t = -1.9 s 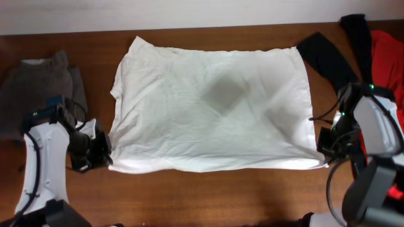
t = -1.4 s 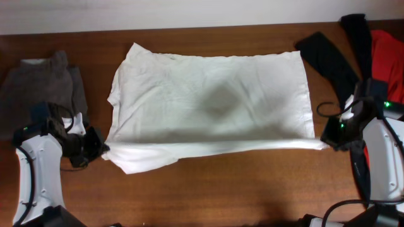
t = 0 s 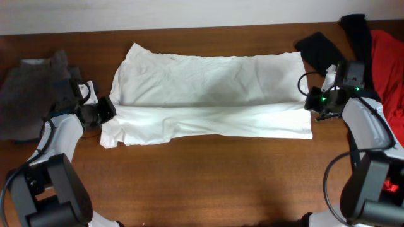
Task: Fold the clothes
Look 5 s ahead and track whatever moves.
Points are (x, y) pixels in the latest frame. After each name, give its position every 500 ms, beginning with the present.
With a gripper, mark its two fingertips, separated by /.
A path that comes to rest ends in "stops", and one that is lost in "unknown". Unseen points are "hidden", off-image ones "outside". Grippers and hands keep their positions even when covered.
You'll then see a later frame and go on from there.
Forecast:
robot's left gripper: (113, 109)/(113, 109) (103, 112)/(118, 103) (114, 137)/(128, 127) (118, 136)/(132, 128) (125, 135)/(135, 128) (118, 137)/(127, 132) (127, 133)/(131, 131) (134, 117)/(134, 117) (123, 114)/(133, 109) (109, 124)/(120, 120) (117, 133)/(125, 130)
robot's right gripper: (309, 102)/(311, 103) (302, 110)/(309, 112) (302, 121)/(309, 123) (302, 124)/(308, 126) (300, 131)/(304, 133) stops

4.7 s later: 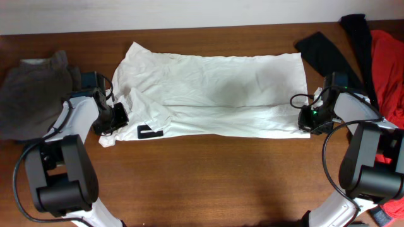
white t-shirt: (208, 96) (204, 106) (202, 111) stops
robot's left gripper: (116, 127)/(124, 123) (116, 141)/(122, 139) (111, 155)/(111, 155) (110, 149)/(114, 147) stops
robot's right gripper: (300, 128)/(303, 129) (304, 148)/(307, 149) (313, 158)/(314, 158) (303, 126)/(308, 127) (291, 128)/(297, 129) (291, 128)/(292, 128) (293, 98)/(298, 100) (293, 112)/(302, 115) (290, 139)/(298, 141) (293, 146)/(304, 149) (298, 148)/(299, 148)

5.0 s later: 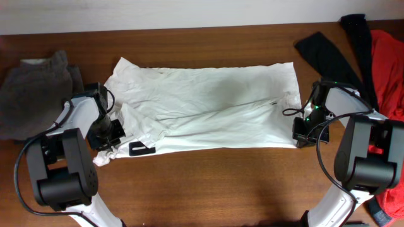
white t-shirt: (202, 108) (205, 123) stops
robot's left gripper: (111, 149)/(114, 148) (110, 159)/(110, 159) (101, 157)/(109, 154) (99, 144)/(117, 135) (124, 120)/(144, 116) (139, 141)/(148, 139) (142, 145)/(151, 142) stops
robot's right gripper: (298, 147)/(299, 147) (305, 174)/(305, 174) (307, 165)/(314, 168) (305, 151)/(318, 157) (299, 123)/(319, 129) (298, 126)/(317, 131) (294, 123)/(314, 128) (289, 119)/(307, 124) (291, 121)/(307, 126) (299, 127)/(299, 127) (318, 135)/(318, 135)

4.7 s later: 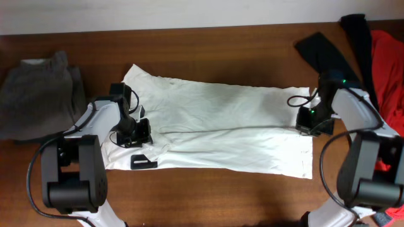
robot's left gripper: (142, 145)/(151, 142) (142, 145)/(151, 142) (142, 145)/(151, 142) (142, 145)/(151, 142) (142, 145)/(151, 142) (142, 145)/(151, 142) (142, 145)/(151, 142) (141, 155)/(151, 152) (140, 171)/(150, 167) (124, 137)/(147, 130) (109, 78)/(134, 74)
robot's right gripper: (302, 133)/(302, 134) (320, 150)/(320, 150) (310, 164)/(310, 164) (309, 177)/(309, 177) (307, 147)/(308, 147) (306, 143)/(306, 143) (303, 143)/(309, 145) (297, 144)/(303, 146) (297, 145)/(304, 147) (301, 135)/(308, 137) (307, 124)/(317, 126)

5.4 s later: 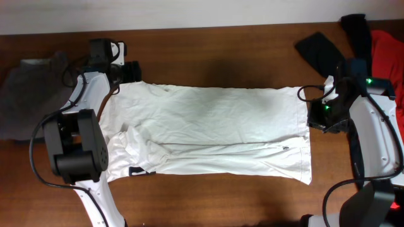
white t-shirt: (204, 131) (204, 131) (204, 132) (204, 132) (204, 132) (205, 134) (206, 137) (205, 142) (204, 150) stops
robot's left gripper: (120, 73)/(140, 71) (132, 80)/(132, 80) (131, 87)/(131, 87) (130, 87)/(130, 87) (130, 87)/(130, 87) (130, 87)/(130, 87) (126, 97)/(126, 97) (113, 117)/(113, 117) (112, 131)/(112, 131) (113, 143)/(113, 143) (114, 157)/(114, 157)
robot's right gripper: (307, 124)/(317, 126) (307, 121)/(317, 124) (305, 92)/(319, 95) (298, 88)/(311, 93) (294, 86)/(305, 90) (298, 89)/(298, 89) (316, 92)/(316, 92) (322, 117)/(322, 117) (322, 132)/(322, 132) (319, 142)/(319, 142) (319, 144)/(319, 144)

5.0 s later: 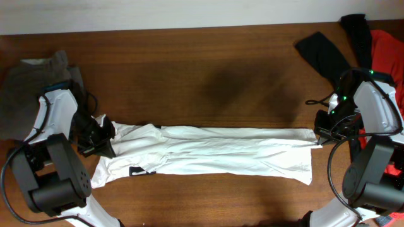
white t-shirt: (204, 151) (203, 154) (203, 154) (203, 154) (203, 154) (203, 154) (203, 154) (203, 154) (203, 153) (208, 153) (220, 151)
robot's left gripper: (115, 156)/(115, 156) (107, 168)/(108, 168) (102, 170)/(110, 167) (107, 155)/(115, 152) (121, 142)/(130, 139) (123, 158)/(133, 155) (123, 161)/(134, 158) (122, 162)/(135, 158) (122, 162)/(136, 158) (123, 159)/(136, 154) (119, 141)/(134, 136)
robot's right gripper: (319, 144)/(319, 144) (319, 144)/(319, 144) (317, 145)/(322, 146) (308, 141)/(328, 148) (303, 147)/(324, 157) (298, 149)/(318, 161) (290, 150)/(308, 163) (290, 149)/(306, 160) (292, 148)/(297, 152) (306, 150)/(306, 150) (305, 130)/(305, 131)

